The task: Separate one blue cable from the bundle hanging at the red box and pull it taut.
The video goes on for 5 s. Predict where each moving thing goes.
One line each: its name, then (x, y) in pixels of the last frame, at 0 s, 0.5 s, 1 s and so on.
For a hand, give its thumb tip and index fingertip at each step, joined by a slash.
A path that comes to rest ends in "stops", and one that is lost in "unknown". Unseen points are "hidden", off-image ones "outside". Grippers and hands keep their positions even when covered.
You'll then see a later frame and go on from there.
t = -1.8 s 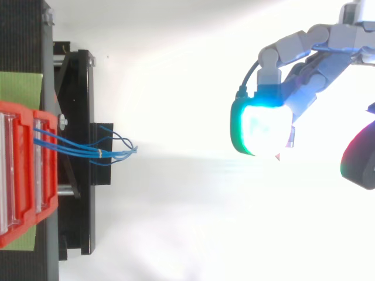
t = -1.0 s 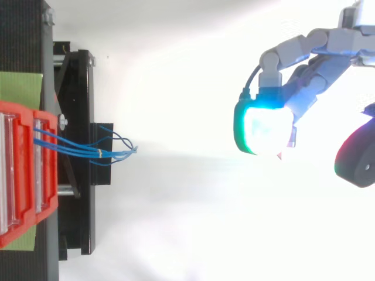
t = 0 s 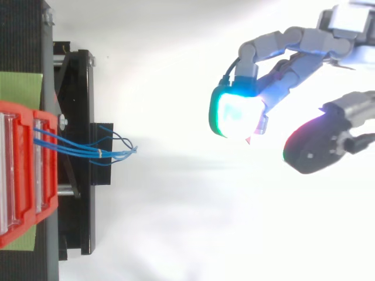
blue cable bundle: (89, 150) (89, 150) (89, 150) (89, 150) (89, 152) (89, 158) (88, 164) (87, 171) (87, 174) (88, 176) (89, 180)
five-fingered robot hand: (282, 157)/(234, 138) (225, 144)/(193, 130) (169, 131)/(151, 122) (128, 137)/(117, 126) (119, 167)/(103, 146) (120, 185)/(102, 157) (115, 194)/(98, 166) (113, 199)/(99, 176) (111, 199)/(96, 182) (107, 207)/(92, 191) (104, 213)/(90, 199)

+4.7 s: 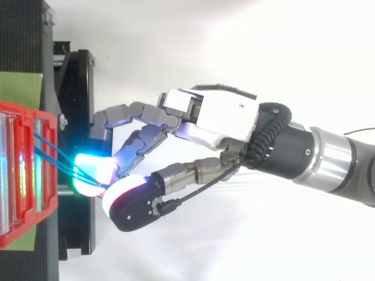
blue cable bundle: (88, 178) (90, 182) (92, 186) (97, 187) (104, 185) (107, 181) (108, 173) (110, 167) (111, 156) (115, 139) (116, 143)
five-fingered robot hand: (106, 212)/(90, 196) (103, 214)/(91, 201) (101, 215)/(91, 206) (101, 214)/(94, 209) (106, 210)/(102, 207) (111, 204)/(107, 205) (113, 204)/(108, 203) (114, 206)/(109, 203) (122, 186)/(112, 180) (127, 145)/(120, 153) (125, 154)/(123, 161)

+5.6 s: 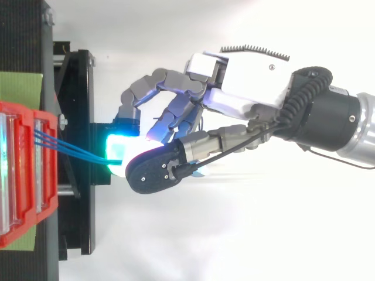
blue cable bundle: (118, 159) (122, 166) (121, 165) (122, 166) (124, 169) (124, 170) (119, 170) (112, 167) (114, 166) stops
five-fingered robot hand: (122, 174)/(122, 176) (131, 190)/(124, 177) (127, 186)/(123, 181) (127, 189)/(124, 181) (130, 196)/(127, 181) (132, 196)/(130, 181) (136, 197)/(131, 181) (141, 200)/(132, 180) (145, 203)/(133, 179) (146, 203)/(134, 179) (143, 197)/(135, 178)

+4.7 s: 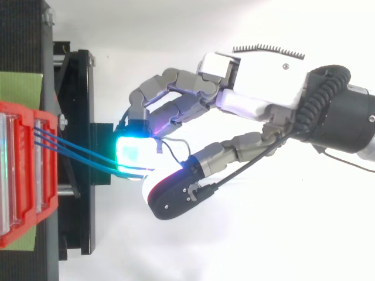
five-fingered robot hand: (145, 201)/(135, 179) (142, 195)/(135, 178) (140, 191)/(136, 177) (144, 195)/(136, 177) (151, 202)/(138, 177) (150, 200)/(138, 176) (148, 197)/(138, 176) (151, 201)/(140, 176) (154, 204)/(141, 176) (152, 200)/(142, 176) (147, 191)/(143, 176)

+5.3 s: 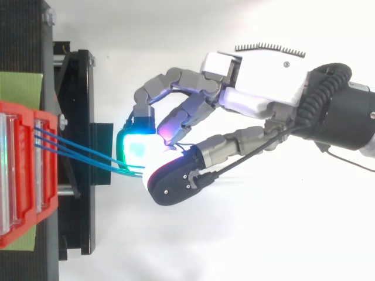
blue cable bundle: (119, 165) (125, 166) (127, 166) (127, 162) (127, 159) (134, 158) (136, 160) (136, 160) (136, 158) stops
five-fingered robot hand: (145, 186)/(143, 176) (145, 187)/(138, 176) (142, 183)/(136, 177) (143, 185)/(136, 177) (143, 187)/(136, 178) (151, 189)/(143, 178) (160, 196)/(148, 178) (159, 196)/(149, 179) (156, 190)/(150, 179) (153, 184)/(150, 179) (151, 183)/(150, 179)

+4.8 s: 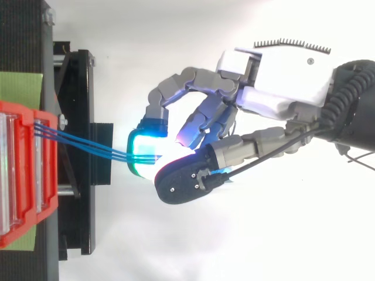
blue cable bundle: (136, 156) (136, 156) (136, 156) (137, 158) (137, 159) (137, 156) (138, 154) (139, 152) (142, 157) (146, 152) (148, 148)
five-fingered robot hand: (151, 184)/(150, 179) (152, 181)/(150, 179) (152, 179)/(151, 179) (152, 184)/(151, 179) (155, 185)/(152, 178) (155, 179)/(153, 176) (156, 172)/(154, 173) (156, 172)/(157, 170) (168, 190)/(161, 169) (188, 197)/(175, 164) (189, 178)/(182, 160)

